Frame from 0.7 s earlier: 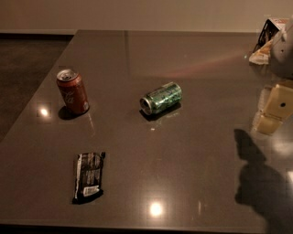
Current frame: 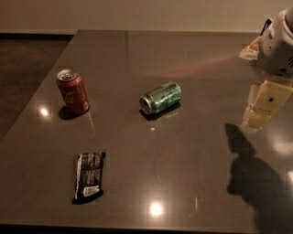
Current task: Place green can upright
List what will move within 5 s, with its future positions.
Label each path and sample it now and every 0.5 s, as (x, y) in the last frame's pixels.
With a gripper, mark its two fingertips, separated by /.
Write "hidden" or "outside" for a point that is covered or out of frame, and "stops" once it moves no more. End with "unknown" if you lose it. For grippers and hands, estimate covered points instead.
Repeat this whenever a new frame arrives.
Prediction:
green soda can: (161, 99) (162, 99) (161, 99) (161, 99) (163, 100) (162, 100) (162, 99) (162, 100) (163, 100) (164, 97) (166, 89)
robot gripper: (249, 130)/(241, 55) (227, 114)/(215, 47) (210, 107)/(190, 46) (197, 106)/(169, 51) (187, 108)/(153, 60) (180, 116)/(144, 69) (174, 123)/(135, 79) (167, 125)/(134, 87) (160, 122)/(138, 94) (156, 116)/(143, 97) (155, 106)/(143, 88)

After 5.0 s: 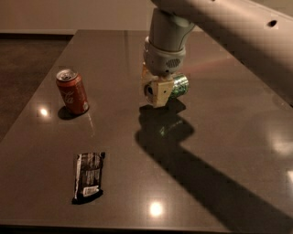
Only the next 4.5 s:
green soda can: (166, 89) (163, 81) (160, 77) (156, 77) (152, 82) (147, 86) (143, 89) (141, 93) (141, 94) (143, 97)
robot gripper: (155, 106)/(143, 88) (150, 94)/(141, 76) (145, 85)/(139, 67) (139, 79)/(137, 62) (135, 80)/(136, 64) (130, 82)/(133, 66) (128, 84)/(132, 69) (129, 84)/(134, 71) (130, 85)/(135, 72) (133, 92)/(140, 70)

